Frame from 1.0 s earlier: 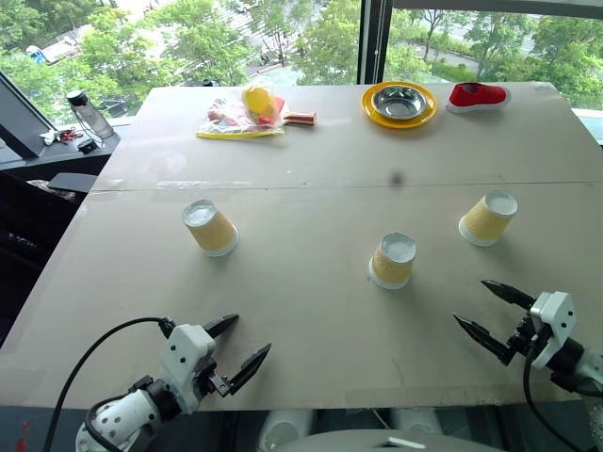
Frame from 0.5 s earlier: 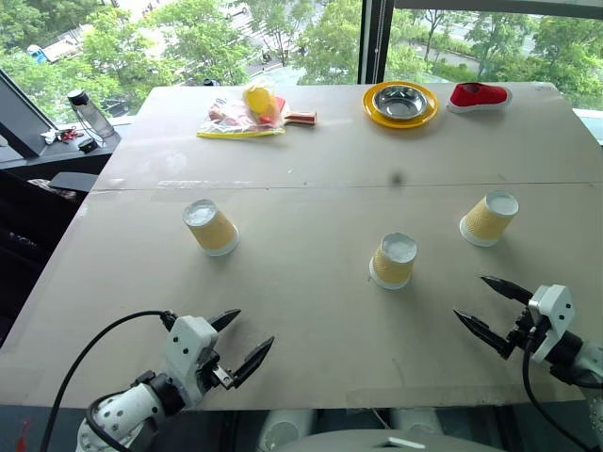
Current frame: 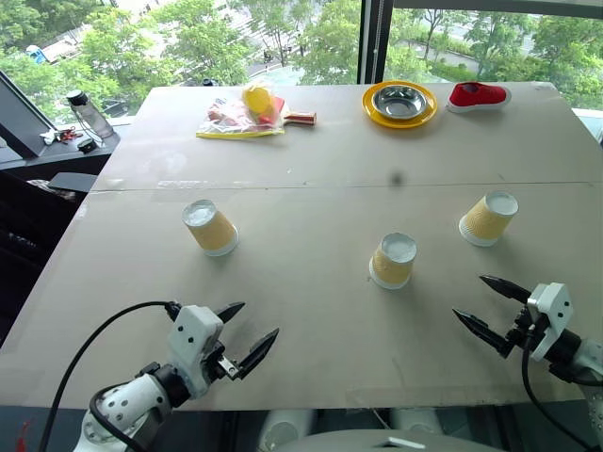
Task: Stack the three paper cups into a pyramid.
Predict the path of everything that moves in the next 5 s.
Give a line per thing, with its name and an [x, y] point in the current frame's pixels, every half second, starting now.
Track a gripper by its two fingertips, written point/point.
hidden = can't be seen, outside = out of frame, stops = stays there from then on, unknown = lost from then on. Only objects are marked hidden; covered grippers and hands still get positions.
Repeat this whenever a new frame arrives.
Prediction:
yellow paper cup: [393, 261] [393, 261] [389, 261] [357, 231] [325, 204] [327, 204] [325, 205] [323, 205] stops
yellow paper cup: [488, 218] [488, 218] [484, 217] [476, 214] [471, 211] [471, 211] [471, 210] [470, 209] [405, 199] [365, 204] [357, 207]
yellow paper cup: [211, 228] [211, 228] [205, 230] [199, 234] [189, 235] stops
left gripper: [245, 303]/[279, 329] [250, 293]/[280, 328] [265, 272]/[285, 328] [253, 255]/[281, 303] [234, 237]/[269, 270] [279, 219]/[309, 259] [294, 216]/[323, 256] [309, 213]/[336, 254] [276, 222]/[311, 250] [256, 226]/[294, 251] [252, 225]/[292, 252]
right gripper: [479, 276]/[451, 308] [441, 262]/[418, 299] [402, 233]/[379, 268] [373, 213]/[350, 234] [334, 180]/[308, 208] [413, 183]/[378, 214] [448, 185]/[415, 204] [483, 188]/[451, 194] [422, 178]/[392, 190] [378, 182]/[351, 197] [372, 184]/[344, 203]

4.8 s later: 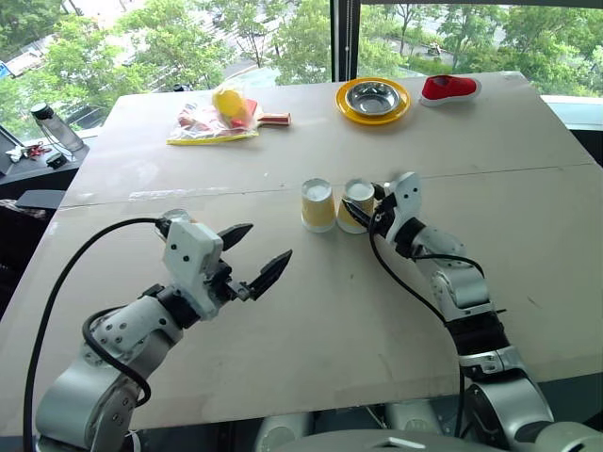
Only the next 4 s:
yellow paper cup: [318, 205] [318, 205] [324, 204] [325, 204] [331, 203] [327, 204] [322, 204] stops
yellow paper cup: [356, 206] [357, 207] [363, 207] [364, 207] [370, 207] [366, 207] [361, 206] stops
yellow paper cup: [186, 237] [186, 237] [193, 234] [194, 232] [213, 205] [296, 172] [345, 167] stops
left gripper: [253, 224]/[292, 250] [250, 227]/[291, 255] [148, 239]/[204, 238] [163, 226]/[212, 225] [189, 188]/[230, 190] [284, 144]/[313, 161] [341, 126]/[365, 154] [340, 109]/[367, 144] [338, 92]/[368, 133]
right gripper: [367, 183]/[342, 199] [378, 186]/[347, 209] [387, 237]/[377, 282] [381, 227]/[369, 276] [387, 214]/[370, 262] [426, 196]/[401, 240] [462, 194]/[433, 237] [473, 210]/[446, 254] [485, 225]/[459, 270]

